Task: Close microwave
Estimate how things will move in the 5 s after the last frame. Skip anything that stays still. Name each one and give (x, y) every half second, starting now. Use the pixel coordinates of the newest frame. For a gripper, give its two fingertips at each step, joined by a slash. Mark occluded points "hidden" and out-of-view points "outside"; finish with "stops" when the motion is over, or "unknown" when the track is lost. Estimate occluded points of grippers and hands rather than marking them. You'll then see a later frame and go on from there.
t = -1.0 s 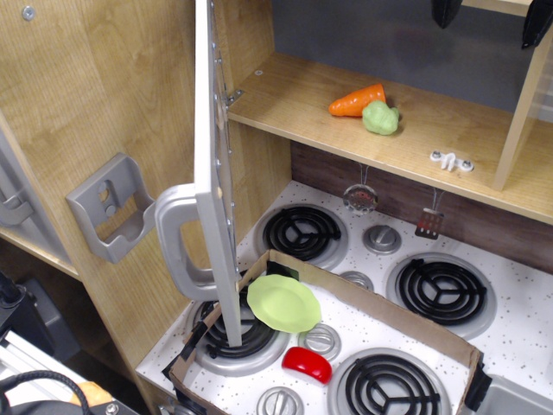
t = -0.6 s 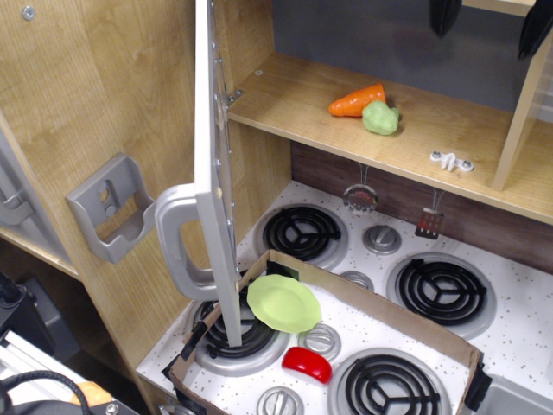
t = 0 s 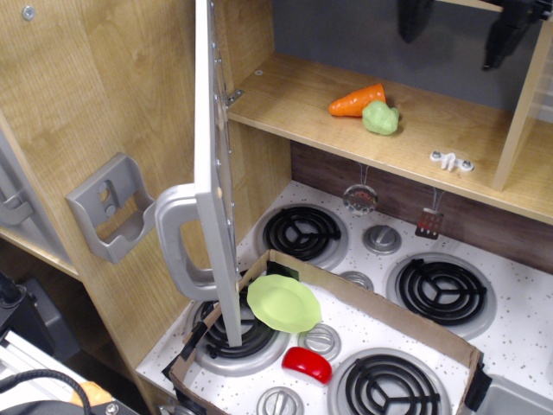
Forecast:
gray microwave door: (215, 145) (215, 145) (215, 145) (215, 145) (215, 145) (245, 139) (296, 128) (355, 88) (366, 79) stops
black robot gripper: (408, 41)/(487, 69) (332, 28)/(401, 62) (221, 30)/(270, 71) (148, 51)/(190, 100) (125, 99)/(162, 150) (171, 116)/(205, 166) (262, 114)/(297, 160) (351, 72)/(386, 120) (375, 57)/(409, 104) stops

